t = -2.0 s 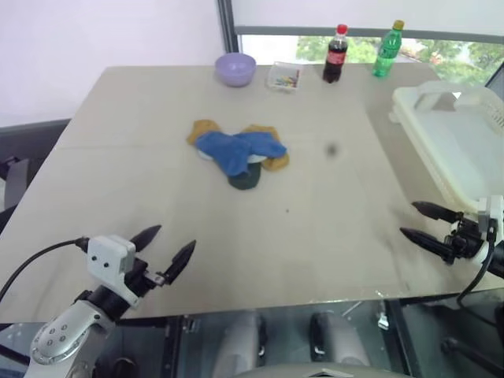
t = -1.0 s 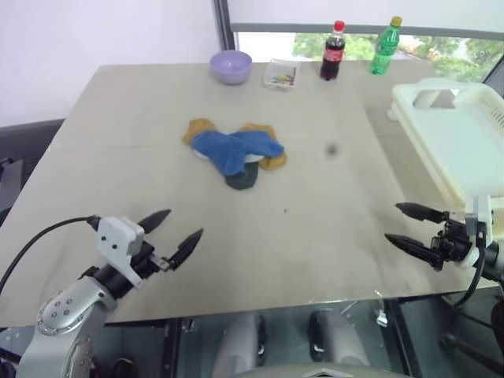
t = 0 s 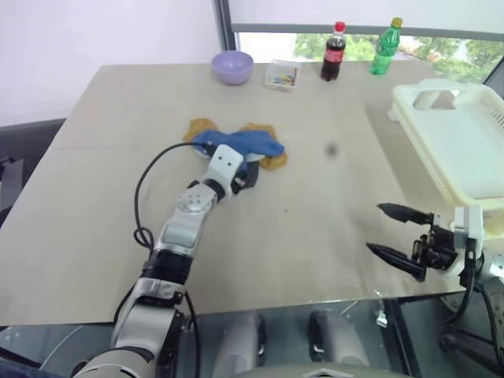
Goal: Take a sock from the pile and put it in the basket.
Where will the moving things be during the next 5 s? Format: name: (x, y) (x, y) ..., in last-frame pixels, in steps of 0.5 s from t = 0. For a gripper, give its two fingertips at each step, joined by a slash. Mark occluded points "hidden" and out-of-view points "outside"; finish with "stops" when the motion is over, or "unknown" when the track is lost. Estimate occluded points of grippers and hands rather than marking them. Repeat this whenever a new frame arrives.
blue sock: (224, 151) (224, 152) (246, 166) (299, 201) (302, 204) (304, 216) (309, 229) (311, 238) (308, 239) (301, 234) (301, 234)
left gripper: (227, 154)/(249, 168) (236, 162)/(241, 166) (267, 174)/(275, 181) (333, 201)/(350, 215) (280, 164)/(294, 169) (273, 200)/(284, 210) (275, 219)/(285, 233) (275, 232)/(284, 246) (269, 219)/(279, 232) (257, 161)/(269, 169) (268, 146)/(282, 156)
right gripper: (376, 206)/(365, 243) (381, 205)/(368, 242) (385, 205)/(371, 240) (391, 205)/(376, 239) (354, 203)/(336, 231) (341, 215)/(323, 241) (348, 223)/(332, 250) (355, 232)/(342, 261) (370, 221)/(356, 251) (363, 195)/(351, 232) (361, 198)/(349, 233)

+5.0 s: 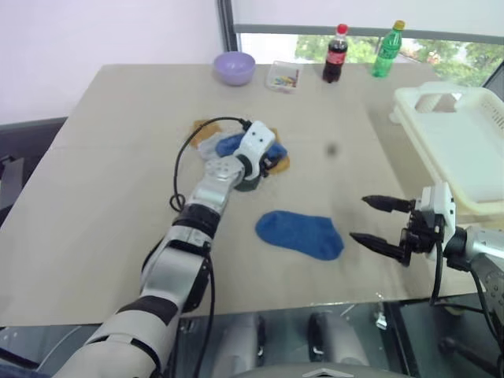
blue sock: (251, 145) (251, 145) (251, 145) (251, 145) (251, 143) (280, 158) (315, 185) (315, 190) (317, 192) (320, 195) (320, 195)
left gripper: (268, 146)/(282, 156) (280, 148)/(295, 156) (278, 149)/(290, 158) (282, 149)/(287, 152) (280, 137)/(284, 139) (306, 160)/(310, 163) (349, 191)/(353, 195) (331, 182)/(344, 194) (309, 178)/(321, 189) (295, 179)/(306, 187) (294, 182)/(297, 184)
right gripper: (361, 198)/(349, 233) (362, 199)/(350, 235) (361, 199)/(349, 234) (362, 202)/(350, 237) (361, 200)/(348, 235) (363, 201)/(348, 235) (386, 198)/(365, 222) (373, 199)/(358, 214) (356, 201)/(349, 209) (345, 204)/(344, 206) (346, 205)/(345, 207)

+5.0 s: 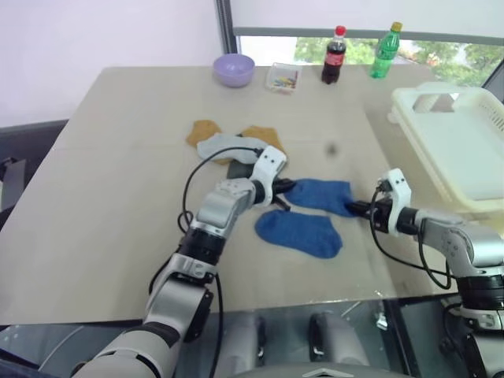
blue sock: (320, 195) (320, 195) (318, 195) (316, 195) (315, 194) (316, 194) (317, 194) (317, 192) (313, 194) (306, 195) (298, 222)
left gripper: (294, 182)/(297, 184) (291, 186)/(295, 188) (292, 185)/(299, 191) (285, 180)/(296, 189) (281, 178)/(293, 186) (277, 176)/(290, 185) (274, 175)/(287, 184) (282, 178)/(290, 185) (282, 185)/(285, 188) (272, 194)/(276, 196) (255, 206)/(258, 208)
right gripper: (346, 205)/(345, 207) (344, 203)/(343, 206) (343, 203)/(342, 206) (341, 204)/(340, 206) (340, 203)/(340, 205) (341, 203)/(340, 205) (342, 202)/(341, 205) (340, 203)/(339, 205) (336, 200)/(335, 203) (327, 193)/(325, 196) (328, 228)/(327, 232)

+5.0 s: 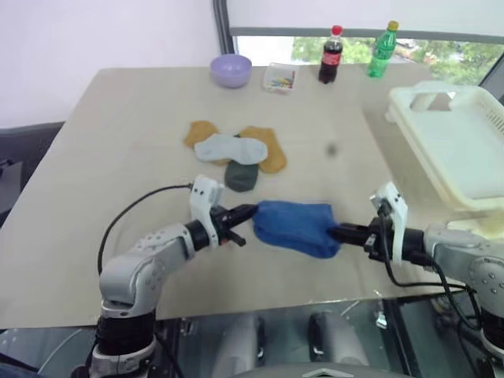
blue sock: (298, 222) (299, 232) (299, 232) (300, 232) (302, 234) stops
left gripper: (255, 206)/(258, 208) (257, 213)/(260, 215) (256, 217)/(259, 219) (259, 217)/(262, 219) (261, 218)/(265, 220) (258, 219)/(266, 223) (256, 220)/(269, 226) (263, 221)/(272, 228) (289, 238)/(295, 240) (291, 225)/(296, 224) (285, 226)/(290, 224)
right gripper: (328, 228)/(327, 232) (327, 240)/(325, 243) (328, 238)/(327, 241) (334, 226)/(323, 243) (310, 209)/(303, 233) (316, 224)/(310, 247) stops

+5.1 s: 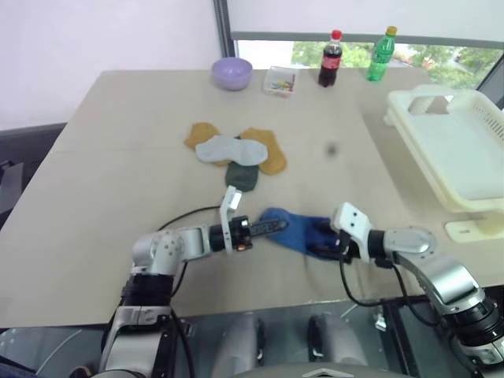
blue sock: (305, 235) (310, 236) (319, 237) (322, 238) (326, 240) (328, 241) (328, 241) (328, 241) (327, 241) (325, 242) (317, 241)
blue sock: (304, 233) (309, 233) (317, 234) (322, 235) (326, 238) (328, 239) (328, 239) (328, 239) (327, 240) (325, 240) (317, 239)
left gripper: (283, 226)/(288, 224) (292, 223)/(296, 221) (308, 225)/(311, 224) (320, 223)/(323, 221) (327, 227)/(330, 226) (329, 229)/(333, 227) (330, 231)/(335, 229) (330, 232)/(336, 229) (331, 233)/(336, 230) (332, 232)/(337, 229) (323, 215)/(333, 220)
right gripper: (314, 225)/(307, 249) (315, 224)/(307, 247) (320, 221)/(313, 246) (339, 218)/(330, 245) (352, 215)/(336, 245) (348, 211)/(331, 242) (353, 210)/(336, 239) (348, 209)/(331, 235) (343, 213)/(326, 235) (343, 238)/(328, 250) (322, 243)/(320, 246)

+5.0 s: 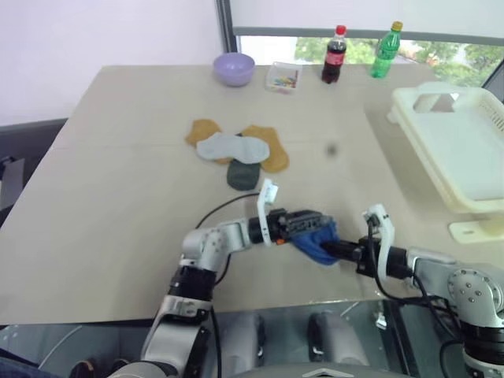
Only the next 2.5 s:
blue sock: (317, 241) (340, 191) (372, 162) (459, 136) (459, 155) (459, 155)
blue sock: (317, 239) (340, 190) (371, 160) (459, 134) (458, 152) (458, 152)
left gripper: (323, 215)/(333, 220) (291, 194)/(309, 223) (328, 172)/(346, 203) (351, 164)/(372, 196) (330, 180)/(349, 212) (277, 207)/(297, 235)
right gripper: (322, 243)/(320, 246) (345, 198)/(344, 200) (377, 168)/(375, 171) (466, 130)/(464, 134) (464, 134)/(460, 143) (365, 179)/(348, 198)

